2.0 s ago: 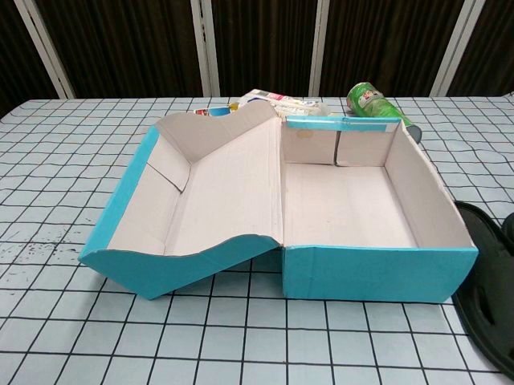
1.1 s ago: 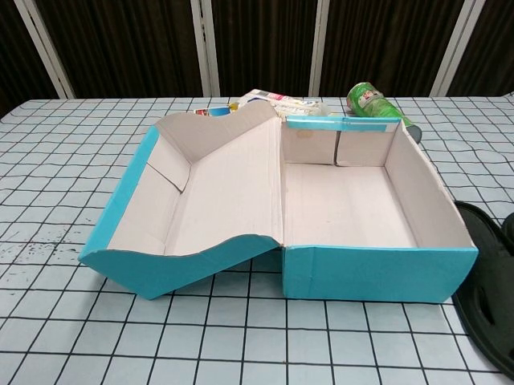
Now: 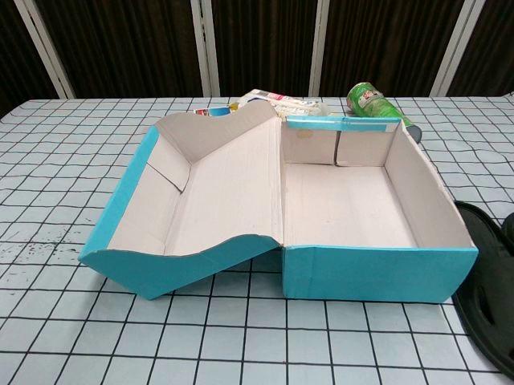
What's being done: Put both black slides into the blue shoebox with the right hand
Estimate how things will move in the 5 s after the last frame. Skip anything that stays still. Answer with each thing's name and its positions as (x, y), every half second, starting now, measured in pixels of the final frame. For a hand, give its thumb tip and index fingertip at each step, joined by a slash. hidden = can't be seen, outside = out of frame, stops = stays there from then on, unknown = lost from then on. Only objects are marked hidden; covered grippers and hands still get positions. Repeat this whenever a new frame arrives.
black slide sandal: (492, 287) (491, 286) (488, 265) (492, 197) (495, 91) (435, 87) (361, 83) (331, 104) (329, 149) (328, 176) (354, 181)
blue shoebox: (279, 205) (279, 205) (279, 205) (279, 205) (279, 205) (279, 205) (279, 205) (279, 205) (279, 203) (283, 192) (288, 191)
right robot hand: outside outside outside outside outside (468, 75)/(466, 60) (389, 72)/(389, 81) (354, 95)/(355, 117) (350, 143)/(353, 162) (339, 185)/(341, 180) (368, 217)/(365, 186)

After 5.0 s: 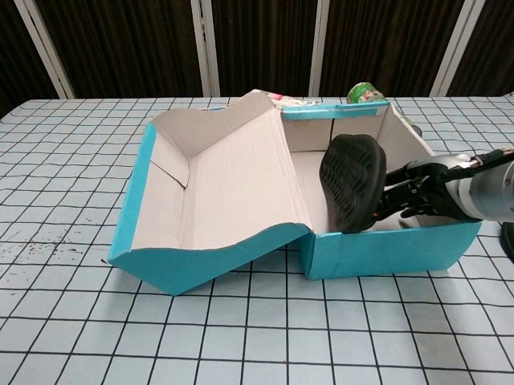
black slide sandal: (354, 181) (360, 178) (330, 178) (325, 184) (330, 183) (331, 187) (332, 189) (334, 190) (335, 190) (327, 177) (329, 172)
blue shoebox: (288, 191) (299, 188) (296, 191) (292, 191) (296, 190) (291, 198) (290, 201) (292, 200) (294, 201) (286, 198) (287, 196)
right robot hand: (368, 217)/(365, 186) (368, 199)/(368, 180) (328, 198)/(341, 175) (324, 207)/(339, 180) (329, 215)/(343, 178) (334, 231)/(344, 183) (338, 241)/(344, 188) (343, 243)/(345, 192) (344, 243)/(346, 192) (334, 221)/(344, 172) (341, 199)/(352, 154)

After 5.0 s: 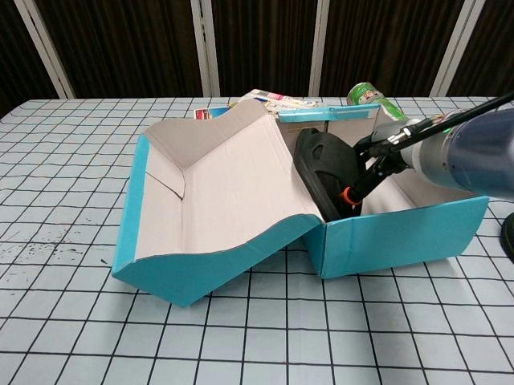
black slide sandal: (329, 172) (339, 173) (341, 182) stops
blue shoebox: (287, 196) (295, 201) (297, 208) stops
right robot hand: (341, 199)/(352, 154) (355, 200)/(358, 153) (354, 216)/(358, 157) (367, 197)/(372, 143) (418, 148)/(414, 115) outside outside outside outside outside outside

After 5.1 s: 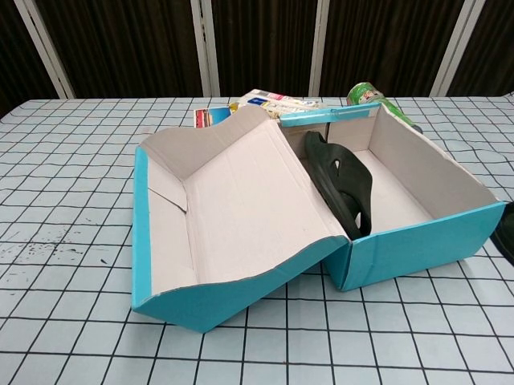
black slide sandal: (504, 233) (504, 233) (504, 233) (504, 233) (504, 233) (502, 233) (501, 227) (501, 190) (506, 145) (504, 90) (483, 60)

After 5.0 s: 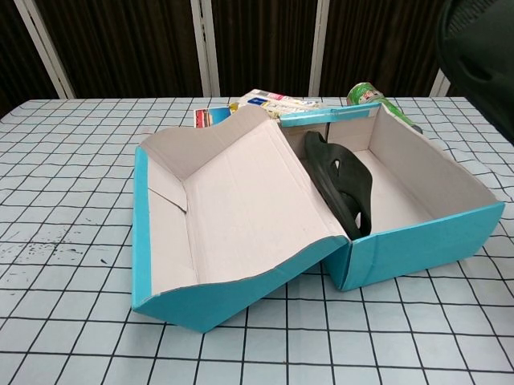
black slide sandal: (341, 182) (342, 183) (346, 185) (353, 196) (357, 202) (355, 205) (351, 208) (351, 204) (351, 201) (355, 201) (355, 201)
black slide sandal: (483, 60) (442, 105) (422, 148) (426, 187) (433, 209) (431, 215) (426, 215) (429, 213) (434, 205) stops
blue shoebox: (297, 208) (298, 208) (304, 209) (312, 214) (318, 218) (317, 220) (313, 222) (317, 217) (320, 210) (324, 212) (324, 212)
right robot hand: outside (459, 73)/(464, 41) (422, 121)/(430, 92) (417, 166)/(423, 138) (419, 193)/(423, 161) (418, 199)/(422, 167) (420, 201)/(420, 168) (438, 210)/(427, 168) (454, 170)/(439, 122) (478, 128)/(463, 61) outside

